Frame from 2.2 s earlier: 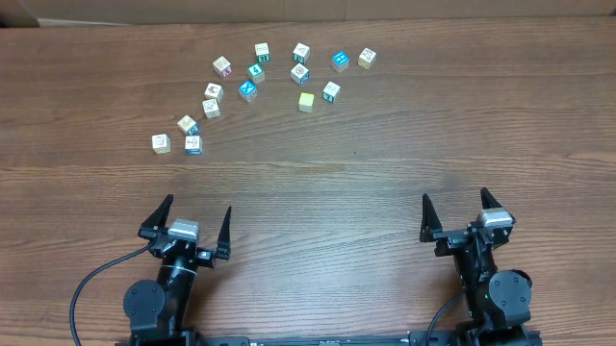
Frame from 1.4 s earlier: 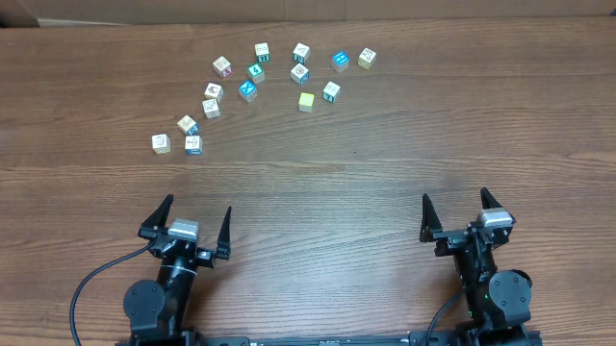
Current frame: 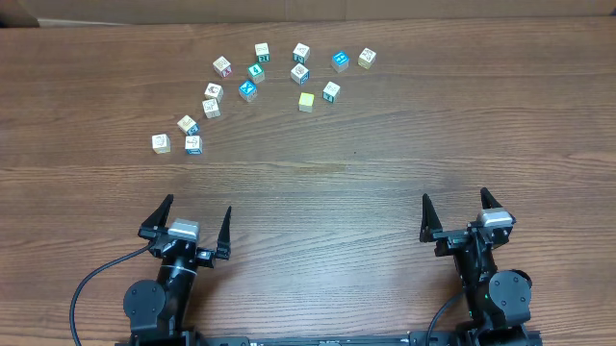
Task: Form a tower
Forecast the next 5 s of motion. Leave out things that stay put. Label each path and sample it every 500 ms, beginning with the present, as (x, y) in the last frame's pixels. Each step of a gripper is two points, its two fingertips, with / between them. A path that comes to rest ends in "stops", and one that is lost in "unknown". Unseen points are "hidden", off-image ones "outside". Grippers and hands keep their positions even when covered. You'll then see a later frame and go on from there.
robot's right gripper: (428, 196)/(480, 189) (428, 196)/(480, 189) (428, 196)/(480, 189) (428, 196)/(480, 189) (428, 196)/(480, 189) (428, 196)/(480, 189) (428, 196)/(480, 189) (428, 196)/(480, 189) (428, 196)/(480, 189) (429, 196)/(481, 189) (417, 203)/(466, 193)

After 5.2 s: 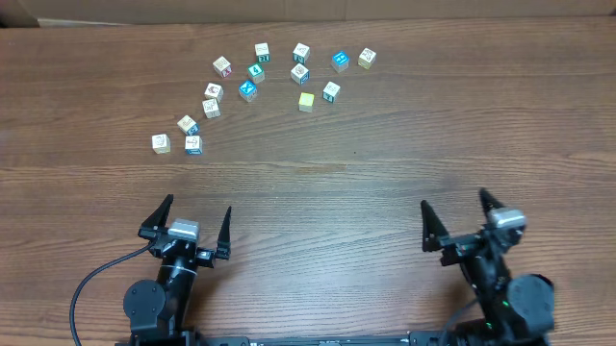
robot's right gripper: (427, 201)/(479, 189) (467, 162)/(535, 147) (449, 32)/(521, 21) outside (320, 20)/(343, 16) (291, 77)/(316, 76) (290, 95)/(330, 99) (298, 100)/(324, 102) (297, 94)/(319, 96) (301, 95)/(321, 96) (303, 100)/(317, 100)

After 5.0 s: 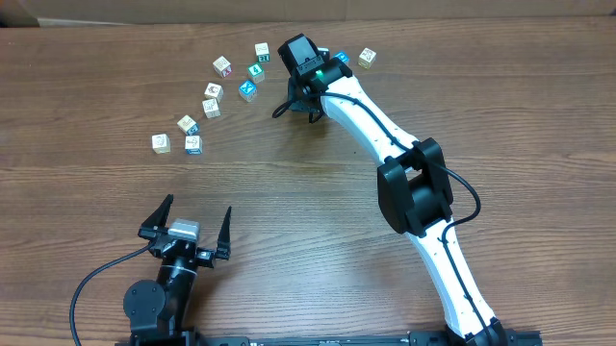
yellow-topped wooden block: hidden (306, 103) (310, 103) (327, 101) (352, 105) (357, 138) (366, 151) (360, 156) stops
robot's right gripper: (303, 100)/(317, 100) (301, 97)/(317, 98) (307, 100)/(316, 101) (325, 87)/(335, 87) (355, 94)/(366, 94) (351, 131)/(363, 132) (362, 144)/(372, 145) (357, 149)/(367, 150) (354, 153)/(371, 155) (358, 158)/(371, 158) (358, 158)/(371, 158)

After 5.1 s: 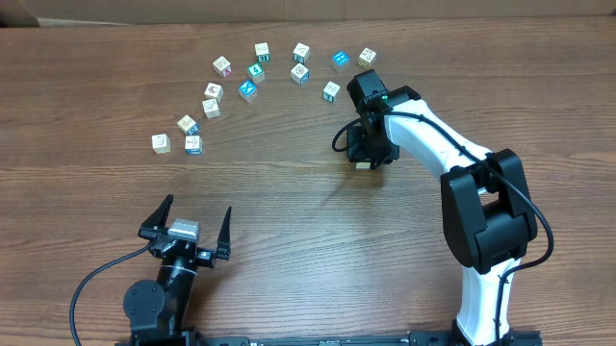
robot's right gripper: (355, 157)/(372, 157) (352, 143)/(378, 143) (335, 28)/(374, 28) (326, 61)/(363, 62) (322, 67)/(359, 68) (319, 69)/(356, 70) (319, 74)/(356, 75) (321, 74)/(353, 75) (328, 78)/(348, 79) (332, 93)/(350, 94) (336, 103)/(353, 104)

